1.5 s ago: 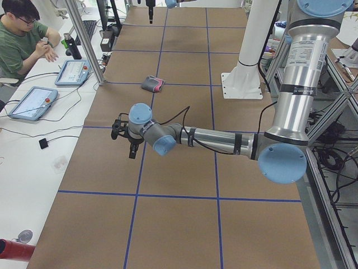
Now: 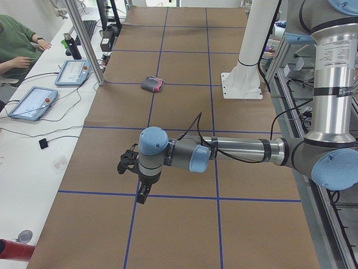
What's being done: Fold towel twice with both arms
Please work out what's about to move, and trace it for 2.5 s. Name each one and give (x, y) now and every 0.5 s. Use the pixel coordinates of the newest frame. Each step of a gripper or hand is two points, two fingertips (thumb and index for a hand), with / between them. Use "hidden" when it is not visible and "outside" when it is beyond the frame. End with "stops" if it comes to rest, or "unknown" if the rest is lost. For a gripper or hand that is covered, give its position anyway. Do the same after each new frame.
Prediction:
human hand on the right: (41, 49)/(46, 50) (40, 49)/(44, 50) (38, 49)/(42, 51) (36, 50)/(40, 52) (35, 48)/(41, 49) (34, 46)/(41, 47)
robot's left gripper: (143, 200)/(152, 181) (150, 195)/(156, 175) (154, 188)/(159, 168) stops
robot's right gripper: (172, 1)/outside (176, 2)/outside (176, 3)/outside (177, 3)/outside (179, 3)/outside (180, 1)/outside

